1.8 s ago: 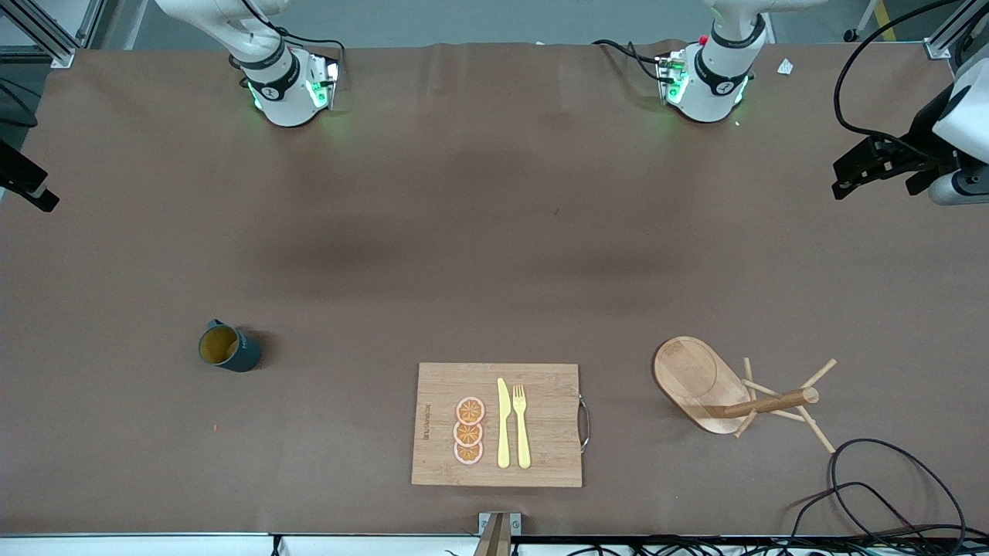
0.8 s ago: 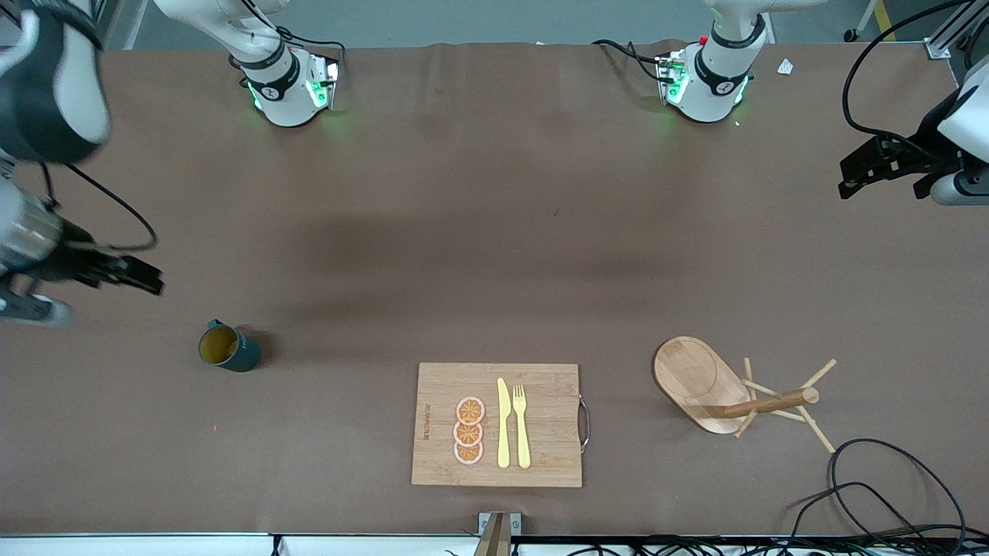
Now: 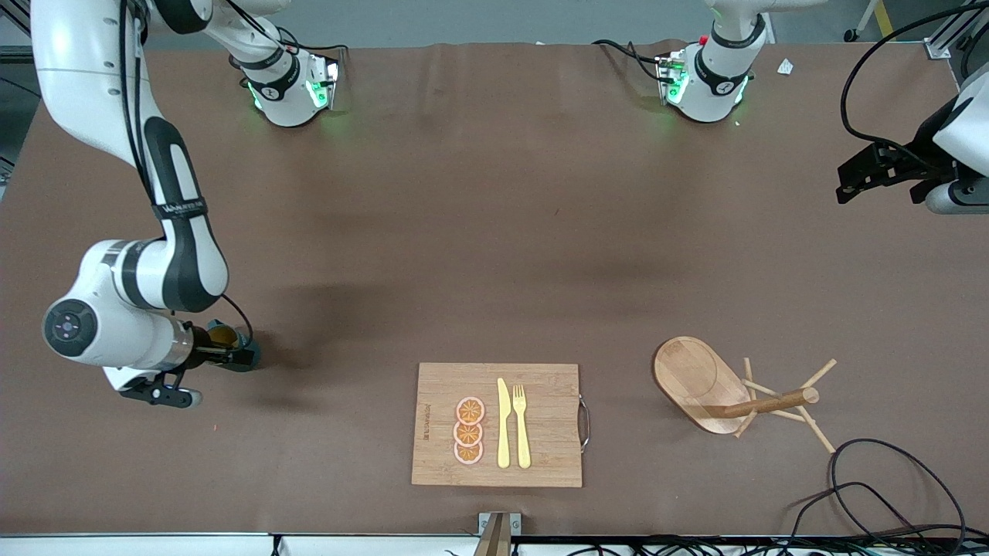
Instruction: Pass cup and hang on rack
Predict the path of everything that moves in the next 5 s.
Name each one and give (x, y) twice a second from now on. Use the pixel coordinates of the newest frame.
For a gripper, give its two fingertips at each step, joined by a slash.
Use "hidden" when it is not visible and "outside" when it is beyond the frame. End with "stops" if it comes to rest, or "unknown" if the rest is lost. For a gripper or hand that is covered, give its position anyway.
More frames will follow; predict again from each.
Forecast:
dark teal cup: (229, 347) (229, 347) (229, 350) (258, 358) (352, 351) (462, 330) (535, 298) (548, 286) stops
robot's left gripper: (841, 198)/(910, 198) (841, 199)/(909, 198) (841, 199)/(909, 199) (840, 199)/(908, 199) (845, 200)/(913, 199) (852, 201)/(919, 199) (851, 201)/(919, 199) (850, 203)/(917, 201) (850, 204)/(917, 202) (831, 211)/(897, 208) (743, 229)/(803, 220)
robot's right gripper: (205, 350)/(247, 358) (226, 349)/(259, 355) (239, 352)/(246, 353) (256, 359)/(259, 359) (362, 350)/(364, 350) (478, 322)/(480, 321) (551, 289)/(553, 289) (560, 279)/(563, 279) (548, 282)/(574, 281) (481, 307)/(528, 310) (304, 363)/(356, 370)

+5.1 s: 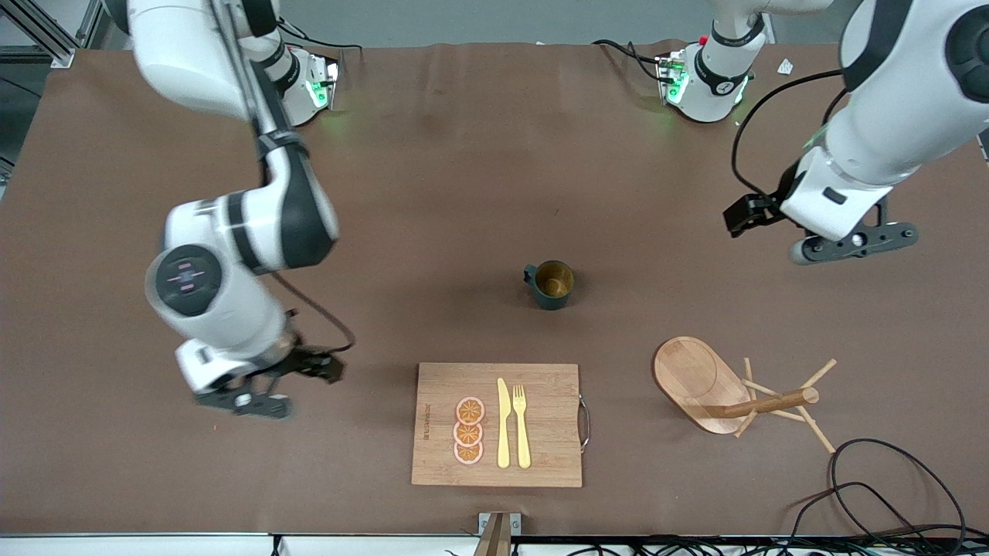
robot's left gripper: (735, 231)/(795, 222) (678, 247)/(734, 231) (636, 256)/(689, 237) (603, 265)/(652, 242) (569, 264)/(613, 238) (534, 268)/(571, 240) (518, 270)/(549, 240) (517, 276)/(545, 247) (518, 282)/(539, 255) (523, 287)/(542, 264) (526, 286)/(541, 269)
robot's right gripper: (283, 369)/(335, 377) (167, 382)/(217, 398) (57, 378)/(111, 391) (3, 346)/(61, 358) outside/(33, 284) outside/(31, 245) outside/(31, 238) outside/(26, 234) outside/(31, 231) outside/(26, 234) outside/(33, 230)

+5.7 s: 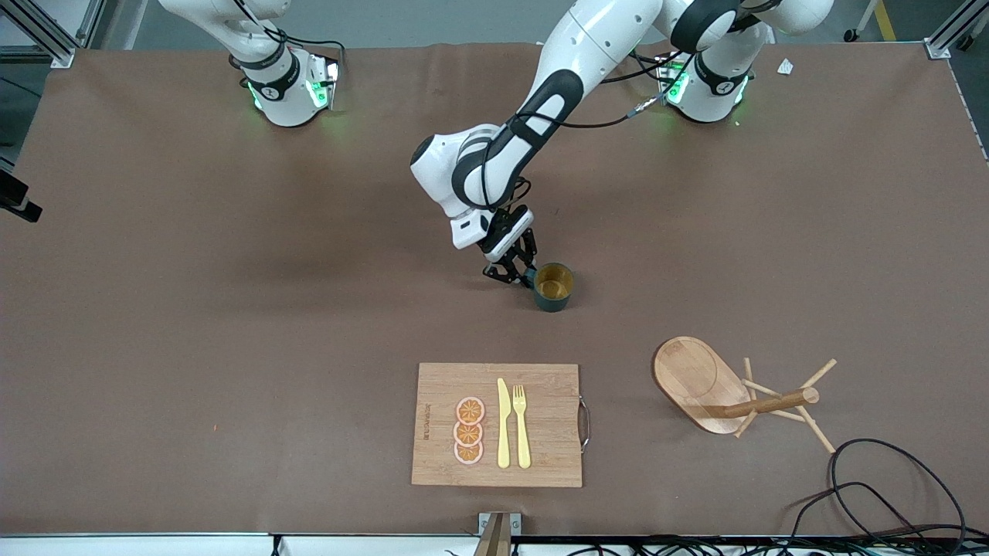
dark teal cup: (552, 287) (553, 296) (578, 309) (610, 309) (643, 309) (673, 317) (706, 340) (708, 364) (709, 373) (715, 372) (721, 375)
robot's left gripper: (527, 285)/(537, 274) (526, 289)/(533, 282) (548, 304)/(554, 296) (592, 306)/(598, 296) (622, 305)/(626, 294) (661, 310)/(663, 299) (717, 335)/(716, 323) (717, 361)/(715, 350) (726, 375)/(723, 363) (732, 375)/(731, 363) (739, 378)/(737, 367)
robot's right gripper: outside/(38, 216) outside/(19, 210) outside/(22, 211) outside/(26, 212) outside/(37, 214) (0, 216)/(70, 215) (14, 211)/(82, 209) stops

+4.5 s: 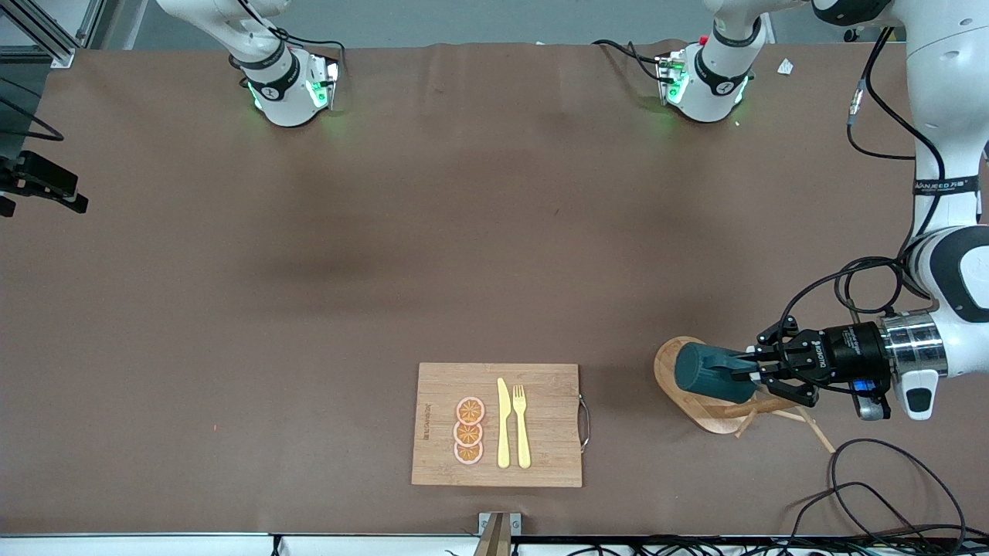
dark teal cup: (715, 372) (722, 375) (737, 380) (742, 381) (745, 382) stops
robot's left gripper: (733, 375)/(731, 363) (739, 378)/(737, 367) (755, 382)/(753, 371) (758, 384)/(755, 373) (765, 385)/(762, 374) (768, 387)/(764, 374) (782, 401)/(770, 357) (797, 354)/(800, 309) (803, 317)/(838, 285) (861, 261)/(918, 243) (896, 218)/(960, 204)

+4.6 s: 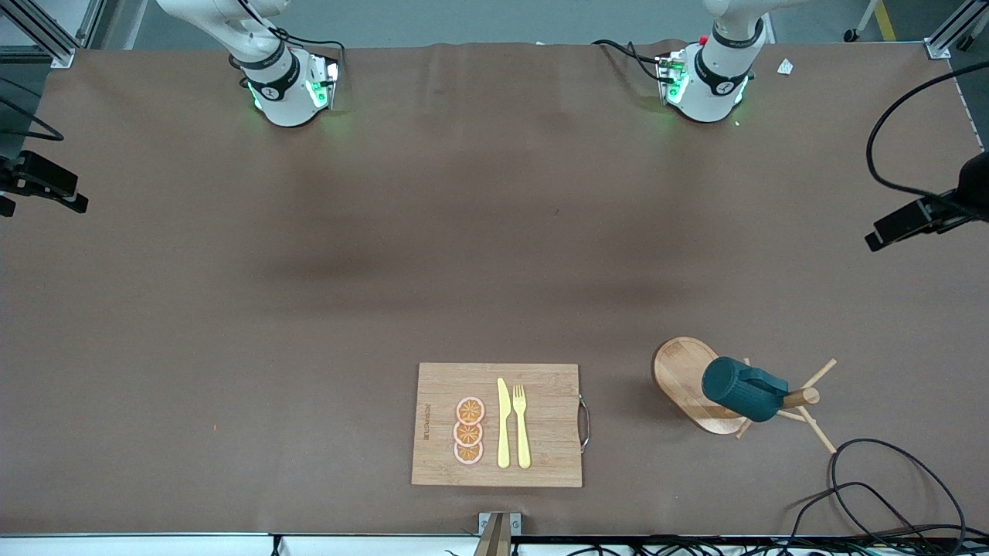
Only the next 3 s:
robot's left gripper: (873, 243)/(933, 227) (893, 209)/(959, 196) (890, 190)/(956, 178) (876, 189)/(942, 179) (867, 196)/(931, 187) (866, 196)/(930, 187) (842, 191)/(908, 185)

